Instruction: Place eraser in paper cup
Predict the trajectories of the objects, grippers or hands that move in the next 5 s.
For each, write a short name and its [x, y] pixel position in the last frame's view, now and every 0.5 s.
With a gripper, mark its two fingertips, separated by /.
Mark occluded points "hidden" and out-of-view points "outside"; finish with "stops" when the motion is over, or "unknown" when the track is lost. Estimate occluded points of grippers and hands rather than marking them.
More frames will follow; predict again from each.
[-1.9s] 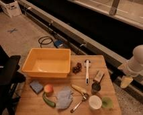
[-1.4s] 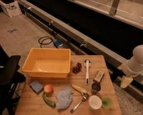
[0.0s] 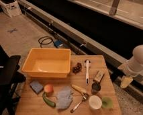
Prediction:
robot's right gripper: [124, 88]/[121, 70] [125, 83]/[117, 67] [119, 84]/[109, 68] [115, 84]/[105, 69] [115, 84]/[106, 69] [115, 82]/[106, 68] [113, 82]/[105, 68] [110, 83]/[102, 69] [108, 82]/[98, 70] [105, 83]/[94, 72] [101, 83]/[95, 77]

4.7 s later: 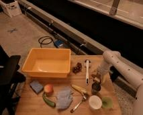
wooden-backed eraser: [99, 77] [98, 77] [99, 71] [103, 66] [101, 72] [100, 76] [99, 78] [98, 81] [96, 88] [95, 94] [95, 96]
robot's right gripper: [103, 84]/[93, 75] [99, 81]/[96, 78] [100, 74]/[99, 73] [104, 69]/[104, 68] [102, 75]/[102, 74] [102, 77]/[102, 76] [102, 77]/[101, 76] [100, 83]/[99, 82] [98, 89]/[98, 88] [96, 96]/[96, 95] [96, 98]/[95, 97]

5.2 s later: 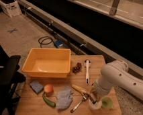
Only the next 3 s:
wooden-backed eraser: [95, 96] [94, 98] [94, 100] [93, 101] stops
robot's right gripper: [96, 98]/[95, 97] [96, 100]/[95, 99] [93, 103]/[93, 102] [96, 107]/[90, 100] [99, 110]/[89, 97] [101, 111]/[89, 96] [104, 108]/[91, 92]

